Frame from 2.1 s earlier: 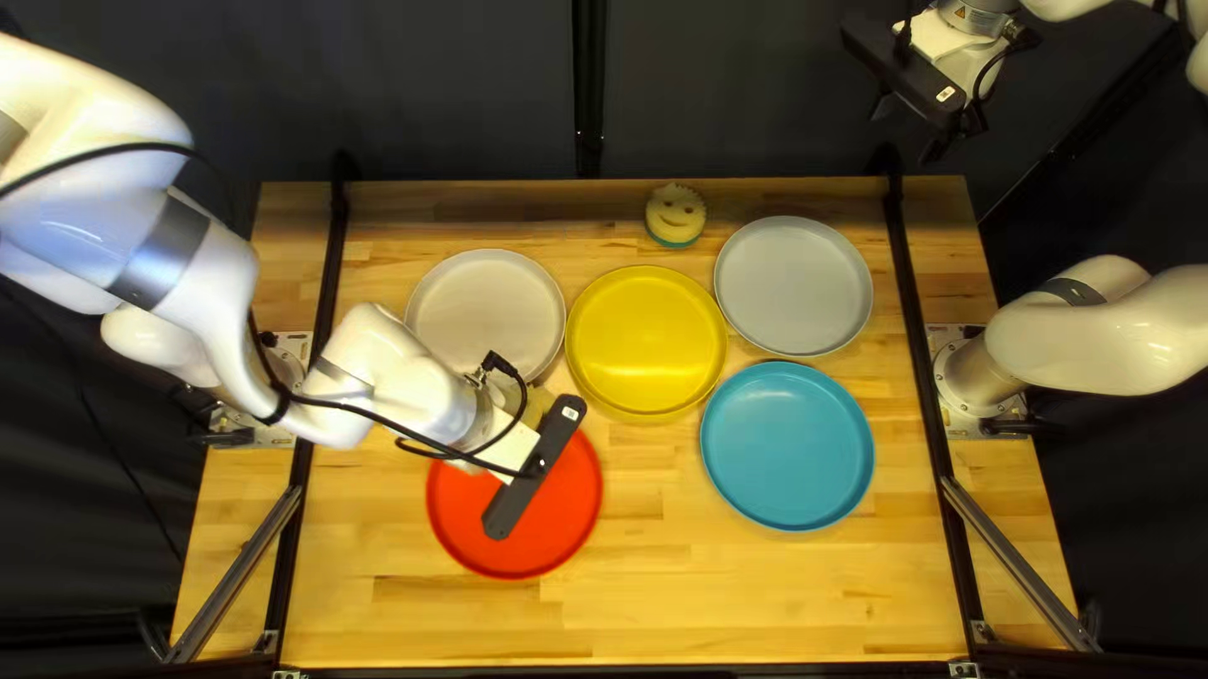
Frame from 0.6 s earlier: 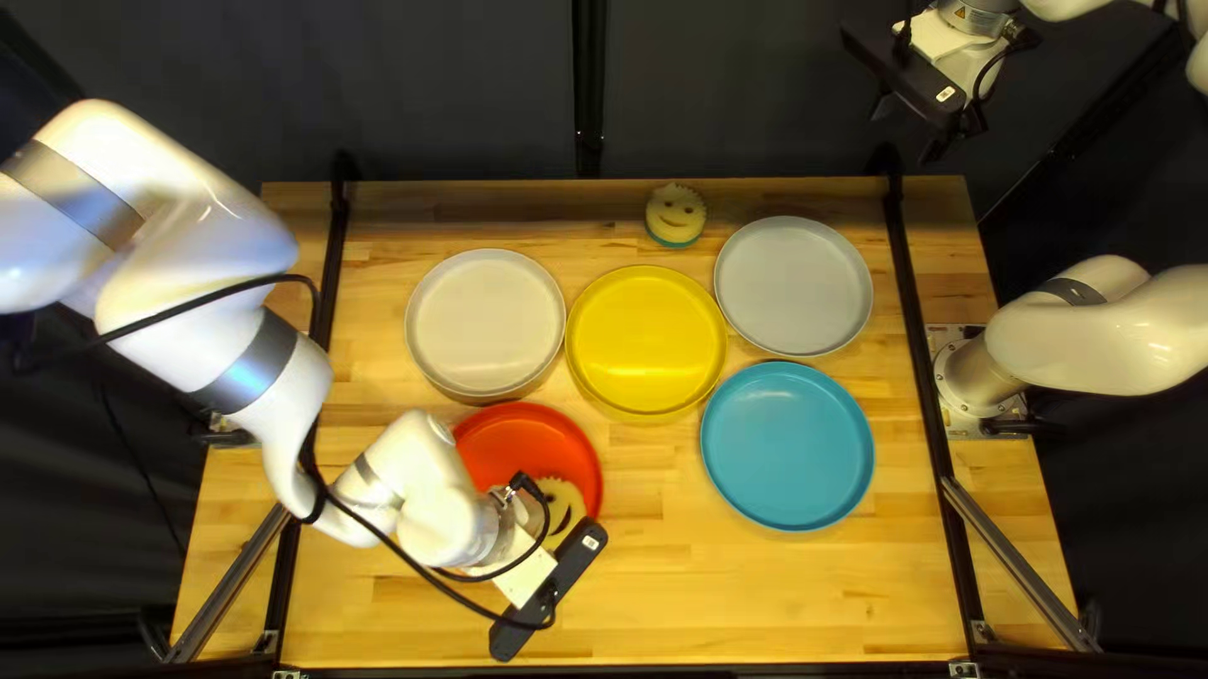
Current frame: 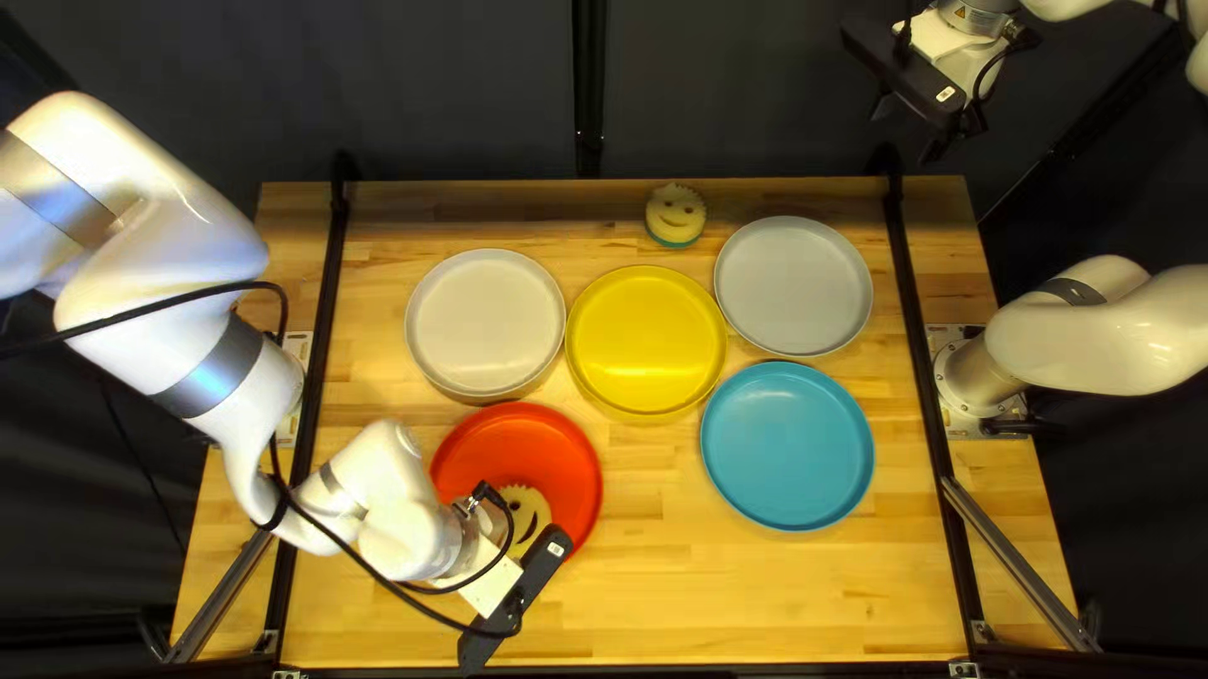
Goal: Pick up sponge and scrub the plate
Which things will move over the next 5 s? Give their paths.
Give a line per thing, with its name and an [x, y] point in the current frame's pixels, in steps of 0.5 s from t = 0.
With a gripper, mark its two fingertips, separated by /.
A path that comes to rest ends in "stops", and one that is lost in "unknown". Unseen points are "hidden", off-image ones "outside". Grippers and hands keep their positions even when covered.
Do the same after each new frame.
yellow smiley sponge: [519, 517] [535, 490] [494, 494] [514, 478] [517, 465] [529, 450] [545, 434] [512, 443] [514, 450] [545, 453] [529, 478]
robot's left gripper: [492, 543]/[492, 543] [517, 515]/[517, 515] [462, 523]/[462, 523] [501, 502]/[501, 502] [513, 486]/[513, 486] [466, 484]/[466, 484] [517, 457]/[517, 457] [499, 463]/[499, 463] [474, 482]/[474, 482] [543, 476]/[543, 476] [500, 500]/[500, 500]

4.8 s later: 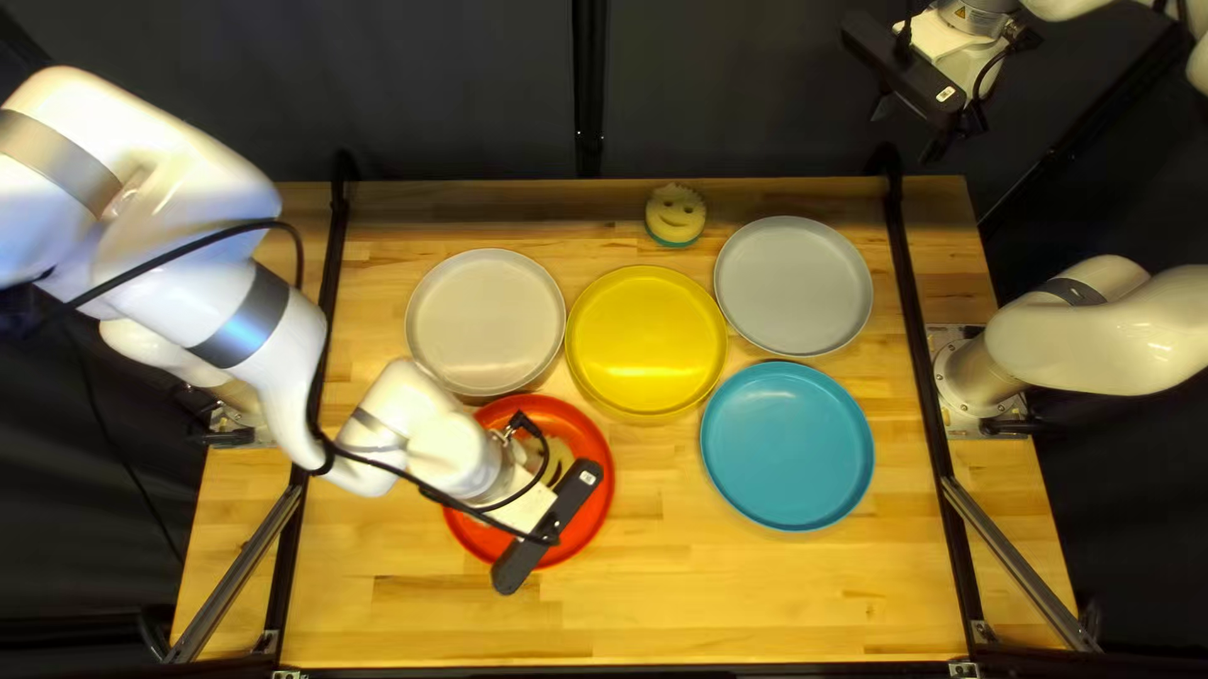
yellow smiley sponge: [542, 464] [504, 506] [500, 483] [500, 473] [516, 491] [523, 456] [526, 469] [537, 495] [549, 478] [541, 480] [550, 503]
robot's left gripper: [520, 489]/[520, 489] [477, 537]/[477, 537] [477, 509]/[477, 509] [477, 498]/[477, 498] [498, 544]/[498, 544] [496, 466]/[496, 466] [502, 488]/[502, 488] [506, 553]/[506, 553] [528, 490]/[528, 490] [516, 500]/[516, 500] [513, 536]/[513, 536]

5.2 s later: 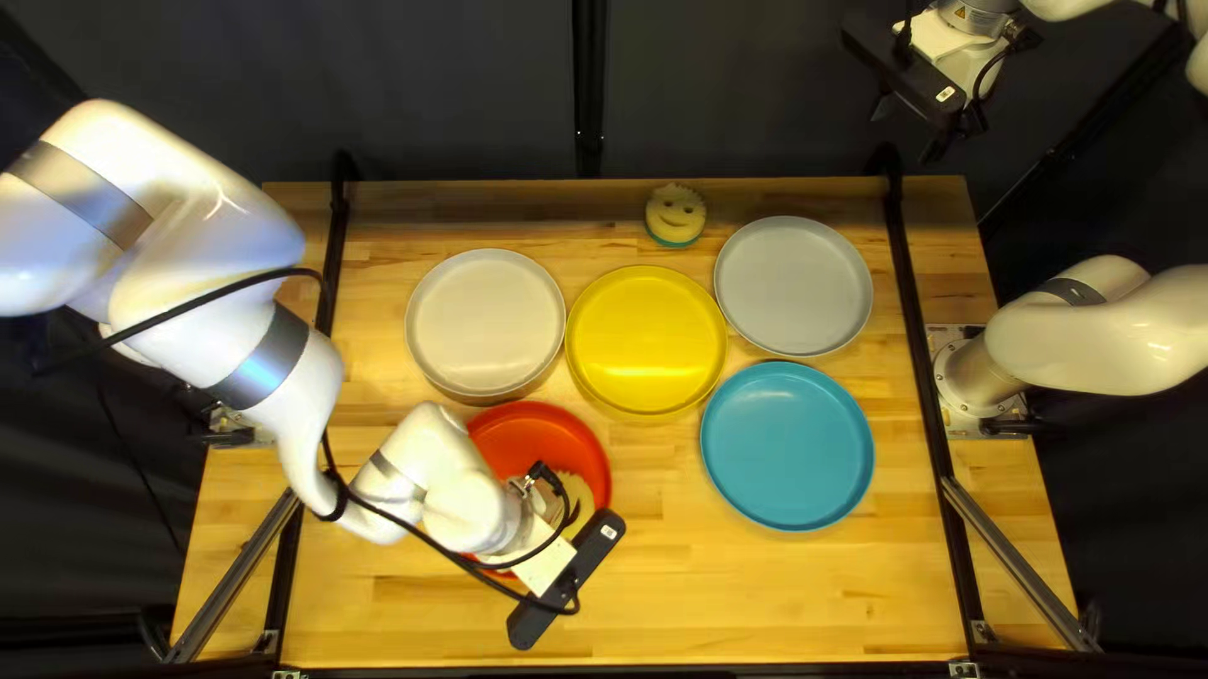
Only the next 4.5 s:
yellow smiley sponge: [562, 504] [539, 506] [519, 513] [568, 501] [511, 485] [518, 463] [528, 443] [515, 450] [608, 487] [661, 524]
robot's left gripper: [535, 527]/[535, 527] [513, 531]/[513, 531] [492, 539]/[492, 539] [541, 524]/[541, 524] [486, 509]/[486, 509] [495, 487]/[495, 487] [506, 468]/[506, 468] [492, 474]/[492, 474] [586, 505]/[586, 505] [661, 524]/[610, 569]

